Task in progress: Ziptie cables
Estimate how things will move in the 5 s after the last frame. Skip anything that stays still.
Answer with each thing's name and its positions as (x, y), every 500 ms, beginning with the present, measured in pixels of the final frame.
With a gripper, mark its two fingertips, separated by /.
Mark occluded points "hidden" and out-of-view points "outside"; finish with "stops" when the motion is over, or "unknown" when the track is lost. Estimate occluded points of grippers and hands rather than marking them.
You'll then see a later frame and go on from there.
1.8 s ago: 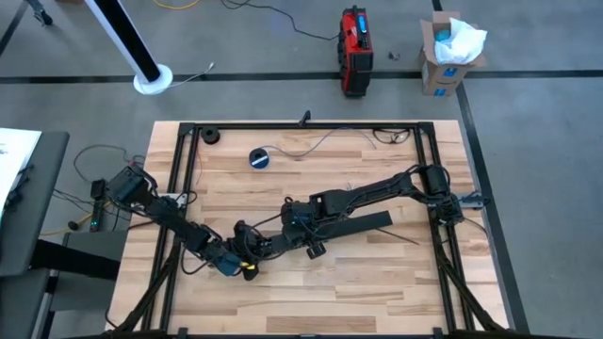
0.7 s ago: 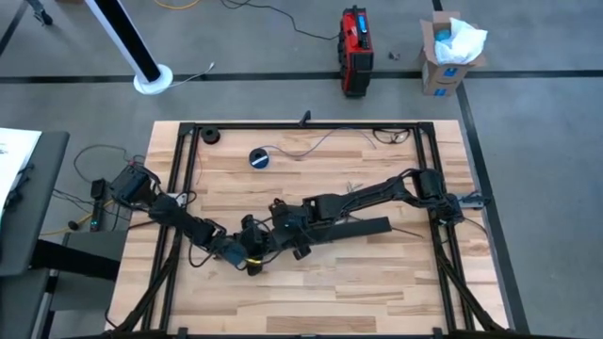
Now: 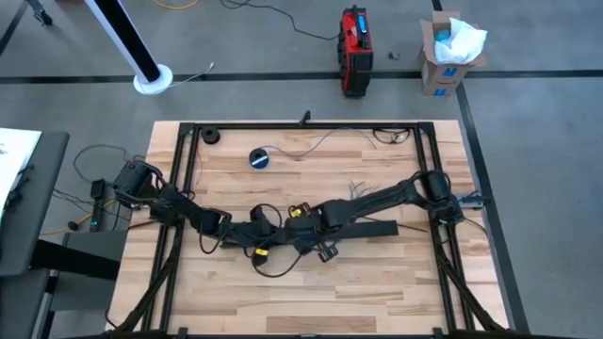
black slotted cable duct: (309, 234) (310, 234) (303, 233) (299, 236) (305, 232) (309, 228) (308, 225) (306, 225) (298, 233) (287, 243) (282, 243)
black zip tie: (390, 223) (390, 223) (386, 225) (383, 230) (386, 227) (390, 224) (389, 222) (388, 220) (384, 223) (378, 229) (374, 234)
left gripper: (277, 231)/(277, 241) (276, 232)/(276, 242) (269, 233)/(269, 243) (266, 236)/(267, 246) (272, 232)/(273, 242) (276, 227)/(276, 237) (276, 225)/(276, 236) (275, 225)/(275, 237) (266, 232)/(266, 243) (256, 240)/(255, 250) (253, 240)/(251, 251)
right gripper: (291, 236)/(295, 240) (285, 236)/(288, 239) (282, 235)/(285, 238) (278, 238)/(282, 240) (277, 235)/(281, 238) (282, 231)/(286, 234) (279, 230)/(283, 233) (277, 230)/(280, 233) (279, 234)/(283, 237) (281, 240)/(285, 242) (279, 243)/(284, 247)

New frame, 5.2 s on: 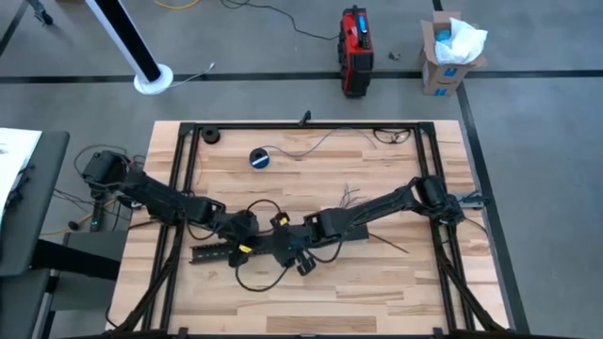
black slotted cable duct: (280, 242) (277, 230) (275, 217) (273, 207) (273, 206) (278, 209) (284, 214) stops
bundle of thin colored wires: (318, 218) (318, 211) (318, 205) (318, 199) (318, 198) (320, 198) stops
black zip tie: (372, 235) (369, 232) (365, 228) (362, 225) (360, 224) (367, 222) (377, 219) stops
left gripper: (253, 240)/(251, 251) (252, 231)/(252, 242) (251, 221)/(254, 232) (250, 214)/(255, 224) (250, 212)/(255, 223) (253, 212)/(257, 227) (257, 213)/(260, 231) (254, 215)/(258, 234) (248, 219)/(254, 236) (243, 221)/(252, 238) (245, 224)/(251, 236)
right gripper: (277, 245)/(284, 250) (281, 236)/(286, 244) (284, 227)/(288, 239) (289, 215)/(292, 231) (296, 195)/(298, 213) (297, 196)/(300, 213) (297, 202)/(300, 216) stops

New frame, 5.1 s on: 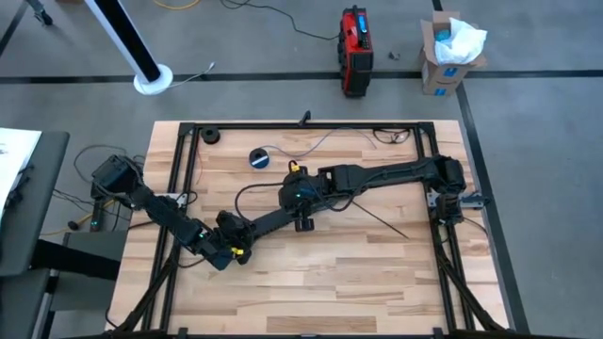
black slotted cable duct: (285, 216) (290, 218) (293, 221) (296, 224) (299, 227) (299, 226) (303, 225) (306, 225) (309, 224) (308, 226) (312, 222)
bundle of thin colored wires: (323, 200) (326, 200) (327, 201) (329, 201) (332, 202) (332, 202) (334, 202) (336, 202) stops
black zip tie: (377, 218) (381, 214) (382, 214) (385, 213) (391, 212) (392, 210) (394, 208) (396, 207) stops
left gripper: (245, 224)/(251, 235) (253, 229)/(257, 239) (254, 231)/(259, 241) (258, 231)/(262, 242) (264, 232)/(268, 243) (265, 231)/(268, 241) (267, 228)/(269, 239) (270, 226)/(271, 237) (273, 224)/(273, 235) stops
right gripper: (296, 205)/(300, 218) (296, 200)/(301, 215) (296, 206)/(305, 219) (287, 215)/(297, 229) (282, 220)/(292, 234) (278, 224)/(286, 235) (276, 226)/(283, 234) (282, 226)/(287, 231) (282, 225)/(286, 229) (285, 225)/(288, 229) (289, 222)/(293, 226)

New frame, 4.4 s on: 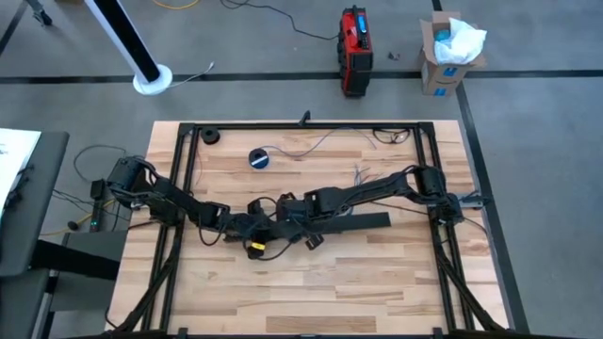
left gripper: (272, 225)/(272, 235) (275, 222)/(276, 233) (277, 218)/(279, 230) (280, 221)/(282, 237) (275, 227)/(276, 248) (266, 235)/(265, 260) (262, 244)/(267, 266) (262, 251)/(276, 269) (259, 253)/(272, 270) (258, 253)/(271, 269) (264, 249)/(276, 266)
right gripper: (284, 226)/(287, 230) (288, 223)/(292, 226) (293, 219)/(297, 223) (295, 222)/(298, 226) (296, 231)/(300, 234) stops

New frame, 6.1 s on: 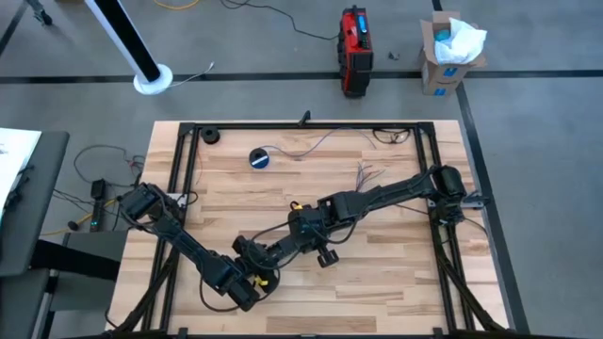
black slotted cable duct: (311, 233) (311, 229) (310, 224) (310, 224) (310, 225) (312, 228) (319, 240) (329, 247) (330, 239) (330, 232) (331, 225)
bundle of thin colored wires: (346, 201) (346, 200) (347, 197) (347, 197) (347, 197) (348, 198) (352, 206) (357, 212) (360, 207) (362, 201) (365, 195)
left gripper: (270, 249)/(279, 262) (272, 246)/(280, 257) (273, 245)/(280, 254) (273, 244)/(280, 254) (274, 244)/(280, 254) (277, 240)/(282, 251) (290, 237)/(292, 249) (299, 240)/(299, 252) (300, 235)/(301, 247) (302, 230)/(303, 242) (302, 226)/(305, 238)
right gripper: (301, 237)/(304, 241) (301, 236)/(305, 240) (300, 234)/(305, 239) (294, 229)/(301, 236) (287, 230)/(294, 237) (285, 228)/(293, 235) (295, 216)/(304, 223) (309, 214)/(318, 222) (323, 216)/(330, 227) (337, 218)/(342, 232) (345, 220)/(349, 236)

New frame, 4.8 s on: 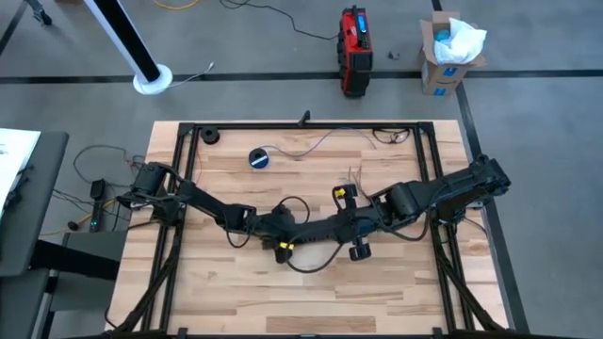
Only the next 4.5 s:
black slotted cable duct: (331, 227) (330, 222) (330, 217) (330, 214) (331, 219) (333, 224) stops
bundle of thin colored wires: (364, 198) (366, 190) (368, 182) (370, 176) stops
left gripper: (302, 227)/(304, 239) (302, 224)/(305, 235) (302, 220)/(306, 232) (300, 219)/(305, 230) (293, 224)/(300, 237) (286, 229)/(295, 244) (281, 242)/(292, 257) (280, 266)/(293, 279) (278, 281)/(292, 292) (269, 284)/(283, 293)
right gripper: (345, 219)/(350, 235) (345, 222)/(349, 238) (344, 225)/(349, 240) (344, 227)/(348, 242) (343, 227)/(347, 241) (342, 227)/(346, 240) (340, 227)/(344, 239) (336, 226)/(340, 239) (332, 227)/(337, 239) (325, 233)/(333, 246)

